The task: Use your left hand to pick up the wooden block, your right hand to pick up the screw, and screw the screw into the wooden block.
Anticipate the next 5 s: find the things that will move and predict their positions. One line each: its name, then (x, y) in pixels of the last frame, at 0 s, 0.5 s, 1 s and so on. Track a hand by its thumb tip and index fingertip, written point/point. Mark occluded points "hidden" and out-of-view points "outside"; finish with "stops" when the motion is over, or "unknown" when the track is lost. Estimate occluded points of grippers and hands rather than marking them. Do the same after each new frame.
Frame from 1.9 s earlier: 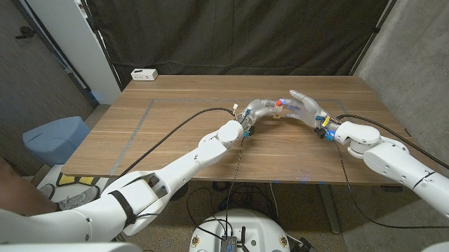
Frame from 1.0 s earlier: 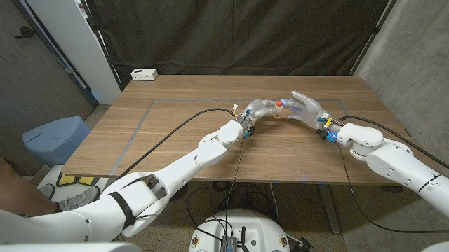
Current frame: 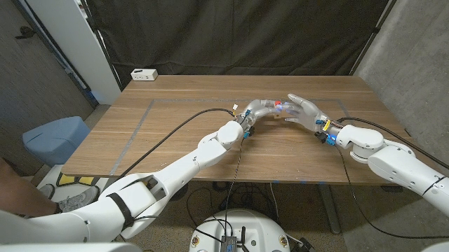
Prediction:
robot's right hand: (282, 99) (283, 99) (286, 97) (289, 95) (289, 92) (287, 92) (285, 93) stops

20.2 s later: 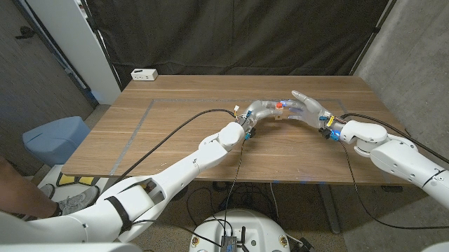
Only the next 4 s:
small wooden block: (279, 113) (279, 113) (278, 113) (277, 112) (277, 112) (275, 111) (272, 110) (270, 108) (268, 107)
red-headed screw: (279, 106) (279, 106) (278, 106) (277, 105) (277, 105) (275, 104) (273, 103) (270, 102) (268, 101)
left robot hand: (279, 112)/(279, 106) (279, 113)/(279, 106) (279, 112)/(278, 106) (278, 112)/(277, 106) (277, 111)/(277, 105) (276, 110)/(275, 105) (274, 109)/(272, 103) (272, 108)/(270, 102) (270, 107)/(269, 101)

